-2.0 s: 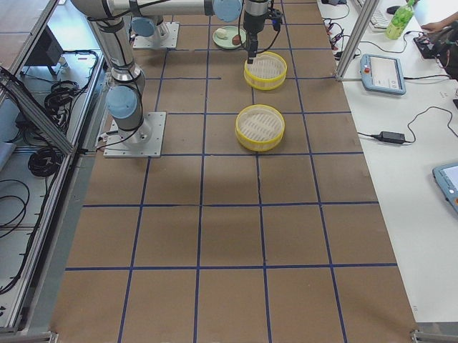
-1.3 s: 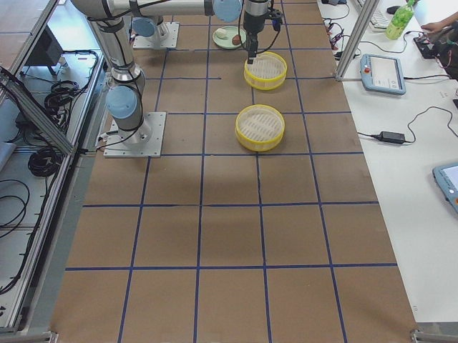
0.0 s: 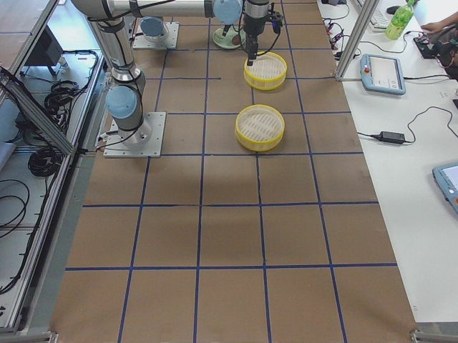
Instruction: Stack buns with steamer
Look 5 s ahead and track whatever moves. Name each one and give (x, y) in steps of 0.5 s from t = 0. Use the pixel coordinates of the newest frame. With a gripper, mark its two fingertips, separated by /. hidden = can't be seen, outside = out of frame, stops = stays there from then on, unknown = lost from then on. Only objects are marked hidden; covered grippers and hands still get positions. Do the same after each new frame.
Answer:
yellow steamer basket: (260, 127) (260, 127) (260, 127) (260, 127) (260, 127) (260, 127) (260, 127) (264, 115) (269, 103) (272, 87) (271, 73)
white bun: (222, 33) hidden hidden hidden hidden hidden (270, 65) hidden hidden hidden hidden
right gripper: (250, 66)/(251, 62) (257, 70)/(259, 65) (273, 87)/(274, 82) (278, 117)/(280, 112) (280, 141)/(282, 135) (272, 144)/(274, 139) (264, 148)/(266, 143) (268, 134)/(270, 130) (273, 119)/(274, 116) (275, 102)/(276, 99) (271, 87)/(272, 84)
left gripper: (224, 36)/(225, 31) outside outside outside (266, 39)/(270, 39) (256, 34)/(259, 32) (246, 30)/(248, 26) (243, 32)/(246, 28) (241, 34)/(243, 30) (240, 36)/(242, 31) outside

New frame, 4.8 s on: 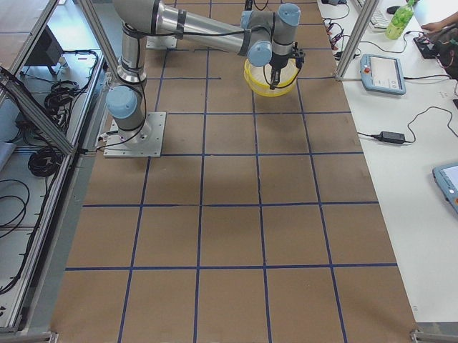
yellow steamer basket: (272, 76) (270, 71) (268, 65) (266, 61) stops
right gripper: (273, 89)/(274, 86) (268, 84)/(270, 81) (264, 78)/(265, 75) (260, 73)/(261, 70) (259, 73)/(261, 70) (259, 73)/(261, 70) (259, 73)/(260, 70) (259, 74)/(260, 70) (258, 74)/(260, 70) (254, 68)/(256, 64) (248, 62)/(251, 58)

